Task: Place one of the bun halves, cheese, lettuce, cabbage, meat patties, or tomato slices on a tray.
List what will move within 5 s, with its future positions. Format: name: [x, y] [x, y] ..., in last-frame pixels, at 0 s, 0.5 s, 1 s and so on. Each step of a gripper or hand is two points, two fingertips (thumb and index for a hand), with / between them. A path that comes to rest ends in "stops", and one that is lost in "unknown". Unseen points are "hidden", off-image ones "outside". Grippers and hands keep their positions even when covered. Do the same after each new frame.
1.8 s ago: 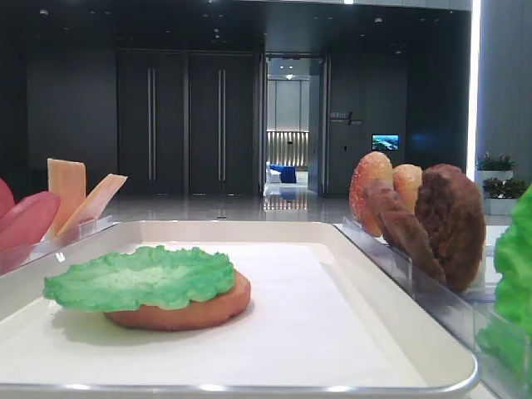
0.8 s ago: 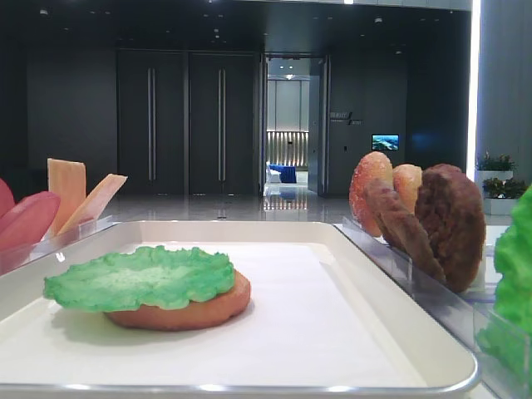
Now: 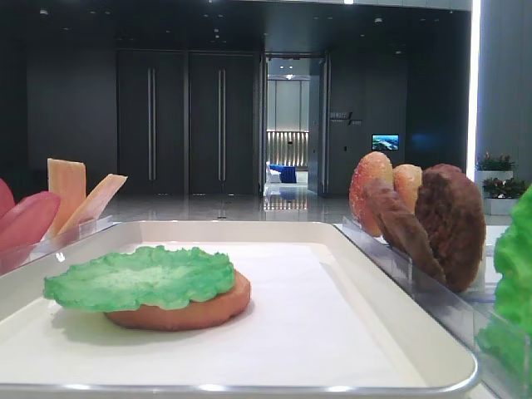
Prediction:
red tomato slice: [20, 230] [20, 230] [20, 230] [20, 230] [20, 230] [20, 230] [20, 230] [16, 228] [72, 180] [108, 138] [145, 124]
robot's left gripper: outside outside outside outside outside/[10, 99] outside/[67, 147] outside/[79, 205] [5, 226]/[15, 227] [66, 175]/[73, 175] [75, 125]/[84, 125] [139, 108]/[148, 107]

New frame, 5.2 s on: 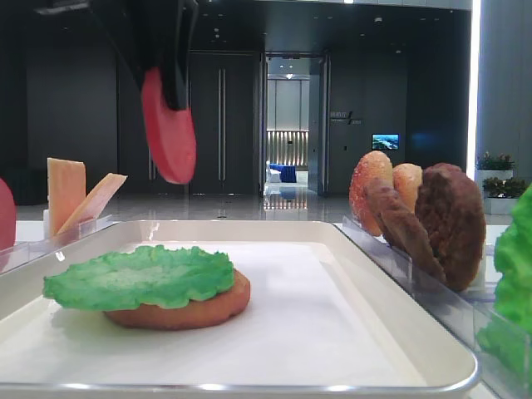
red tomato slice: [168, 126] [202, 156] [169, 166] [158, 184] [174, 209] [170, 229] [155, 242] [135, 262] [131, 271] stops
robot's left gripper: [161, 117]/[170, 116] [195, 151]/[204, 147] [140, 142]/[148, 137] [152, 184]/[159, 180] [175, 199]/[182, 194] [163, 226]/[171, 222] [132, 241]/[172, 224] [83, 183]/[177, 144] [84, 101]/[175, 66] outside/[61, 99] outside

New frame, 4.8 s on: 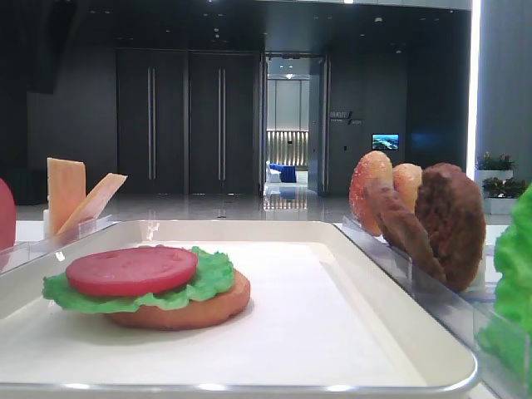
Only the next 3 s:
human hand: outside outside outside outside [103, 189]/[98, 195] [206, 192]/[201, 199] [259, 194]/[254, 200]
robot's left gripper: outside/[33, 99] outside outside stops

